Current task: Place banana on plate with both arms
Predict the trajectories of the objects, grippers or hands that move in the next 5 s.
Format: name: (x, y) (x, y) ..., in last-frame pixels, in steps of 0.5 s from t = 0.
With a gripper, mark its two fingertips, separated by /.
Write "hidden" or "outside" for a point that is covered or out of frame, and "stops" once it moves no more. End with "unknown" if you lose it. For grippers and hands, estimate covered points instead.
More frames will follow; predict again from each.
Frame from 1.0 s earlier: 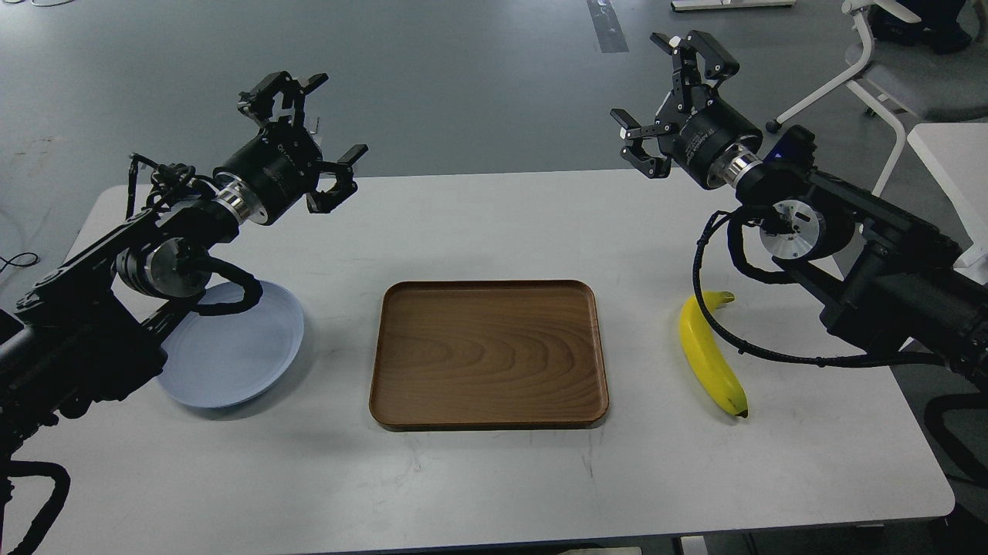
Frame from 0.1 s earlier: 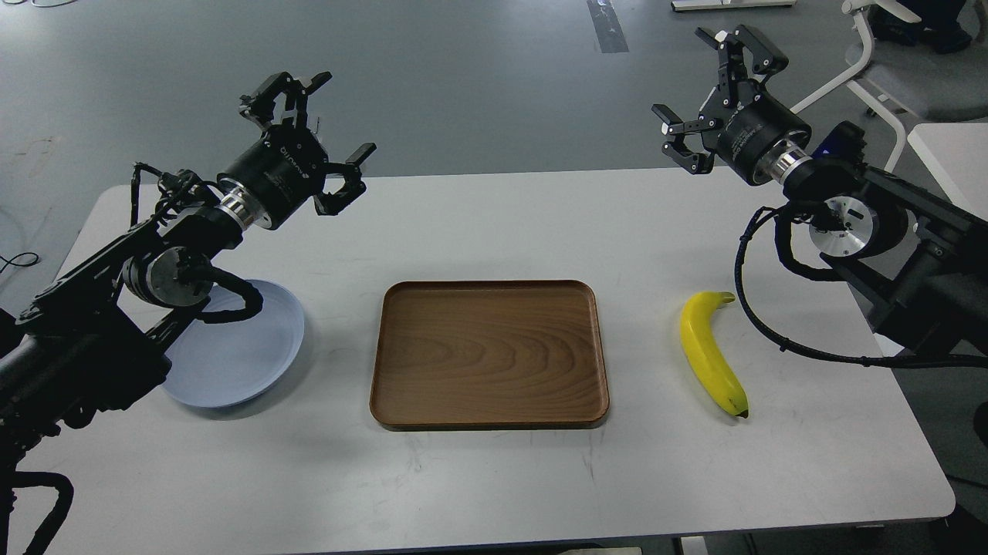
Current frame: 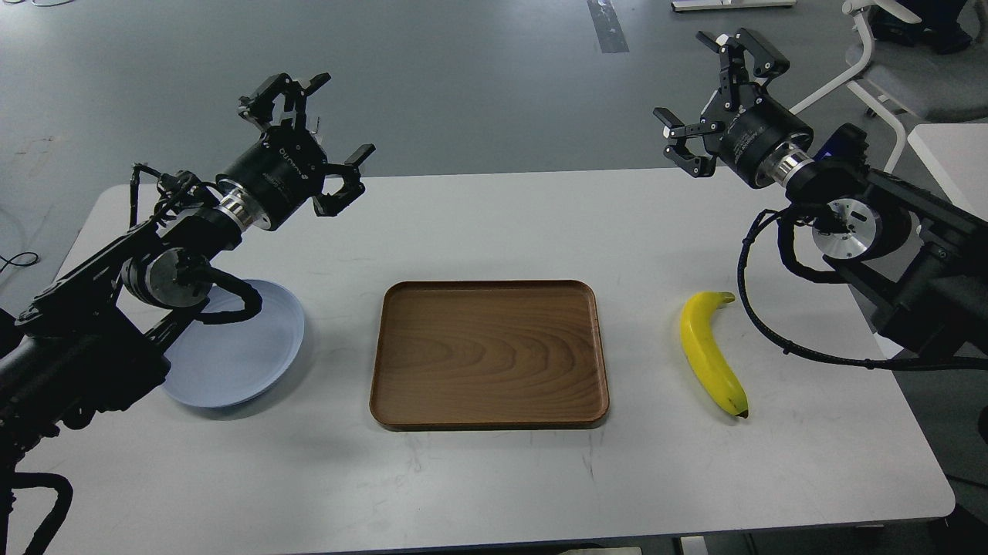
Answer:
light blue plate: (230, 344) (230, 344) (230, 344) (230, 344) (230, 344) (230, 344) (230, 344) (225, 347) (226, 341) (282, 287) (430, 302)
robot's left gripper: (327, 57)/(374, 122) (328, 62)/(374, 126) (330, 62)/(376, 127) (315, 40)/(310, 84) (199, 210)/(152, 217) (195, 302)/(146, 309) (186, 323)/(147, 330) (172, 350)/(172, 350) (171, 321)/(171, 321) (222, 218)/(222, 218) (405, 246)/(405, 246)
robot's right gripper: (720, 44)/(677, 113) (721, 48)/(679, 117) (723, 48)/(681, 118) (739, 43)/(696, 112) (743, 48)/(700, 118) (747, 54)/(705, 122) (752, 59)/(710, 127) (759, 64)/(716, 132) (760, 66)/(718, 133) (770, 62)/(727, 130) (794, 58)/(750, 126)

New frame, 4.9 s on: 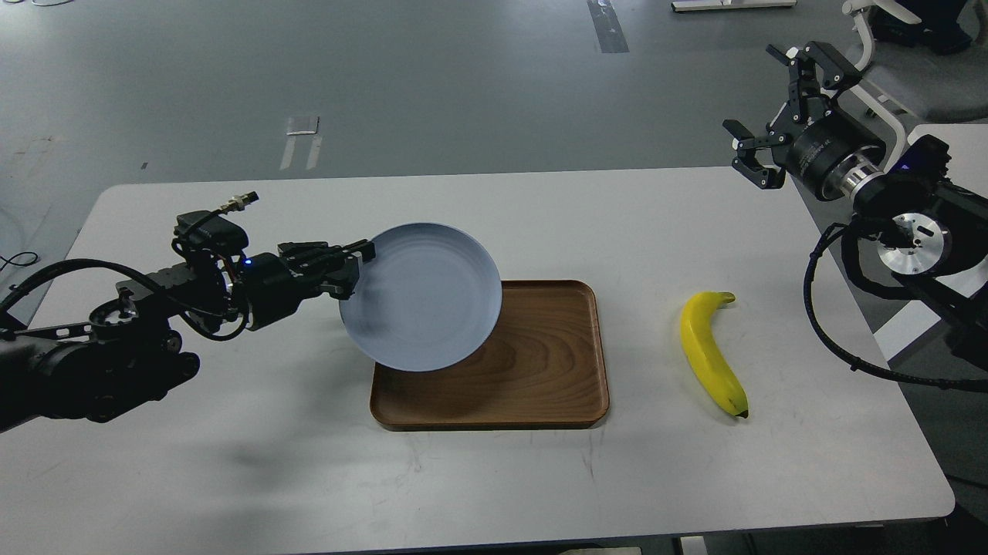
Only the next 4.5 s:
light blue plate: (420, 298) (480, 325) (498, 346) stops
yellow banana: (709, 353) (709, 353) (709, 353) (709, 353) (708, 351) (706, 345) (704, 340) (627, 290) (511, 312) (487, 348)
robot's left gripper: (381, 238)/(381, 238) (451, 272)/(451, 272) (475, 288)/(458, 280) (482, 248)/(440, 240) (352, 22)/(359, 85) (303, 21)/(320, 88) (301, 34)/(318, 99) (307, 42)/(323, 106) (298, 42)/(314, 106) (288, 48)/(304, 111)
robot's right gripper: (791, 57)/(747, 126) (816, 58)/(769, 127) (824, 51)/(777, 122) (840, 52)/(795, 125) (738, 277)/(781, 283) (703, 343)/(739, 339) (701, 346)/(708, 345) (605, 280)/(605, 280) (505, 328)/(506, 327) (489, 363)/(522, 328)

